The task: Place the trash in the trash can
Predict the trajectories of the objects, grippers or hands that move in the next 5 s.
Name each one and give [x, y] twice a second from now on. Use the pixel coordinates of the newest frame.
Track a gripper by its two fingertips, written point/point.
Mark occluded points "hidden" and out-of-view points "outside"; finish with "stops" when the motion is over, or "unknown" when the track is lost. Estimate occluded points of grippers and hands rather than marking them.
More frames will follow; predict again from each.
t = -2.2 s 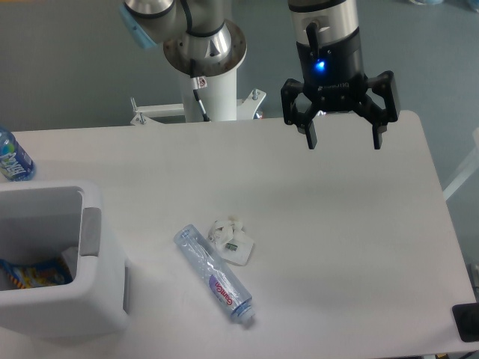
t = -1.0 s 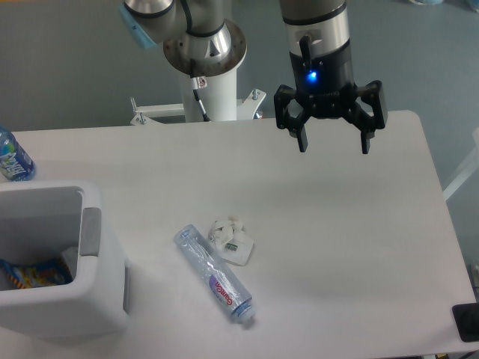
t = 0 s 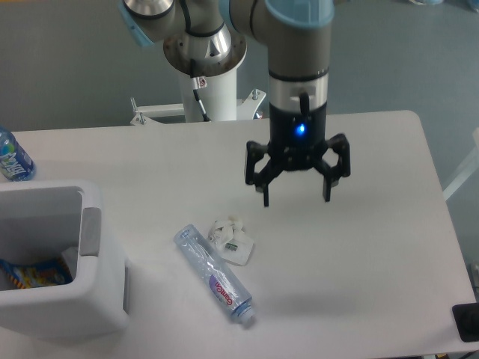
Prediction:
clear plastic bottle: [214, 274] [214, 274] [214, 274] [214, 274] [214, 274] [214, 274] [214, 274] [218, 268] [219, 264] stops
gripper: [319, 199]/[264, 203] [308, 240]/[259, 246] [301, 271]/[254, 276] [291, 294]/[248, 300] [268, 298]/[225, 303] [260, 294]/[219, 302] [258, 294]/[218, 303] [254, 296]/[221, 303] [250, 297]/[225, 302] stops

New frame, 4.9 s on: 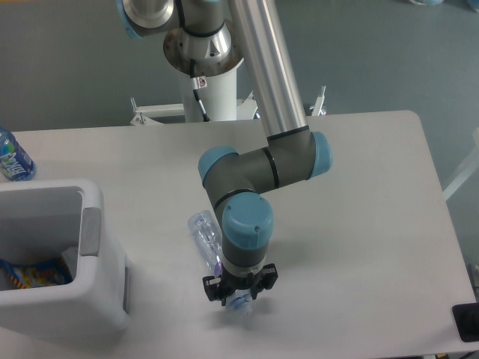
clear plastic bottle: [220, 263] [236, 273] [196, 263] [149, 251] [86, 248] [42, 245] [43, 245] [35, 265] stops
gripper: [250, 297]/[227, 301] [271, 309]/[244, 315] [294, 296]/[258, 304] [217, 280]/[176, 285] [122, 279]/[77, 279] [54, 292]/[6, 288] [69, 280]/outside [221, 261]/[152, 266] [285, 236]/[232, 232] [301, 226]/[257, 217] [284, 235]/[244, 223]

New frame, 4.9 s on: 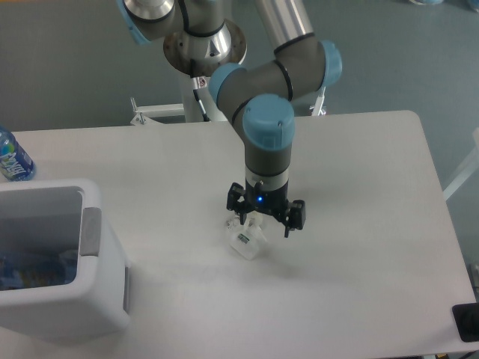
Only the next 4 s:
crumpled white wrapper: [246, 234] [247, 235] [248, 237] [257, 245] [268, 260] [257, 242] [160, 236] [52, 256] [67, 273]
gripper: [286, 233]/[245, 222] [266, 232]/[232, 215] [254, 230]/[242, 224] [250, 228]/[250, 228] [259, 248]/[259, 248] [237, 229]/[237, 229] [141, 217]/[141, 217] [17, 236]/[17, 236] [43, 234]/outside

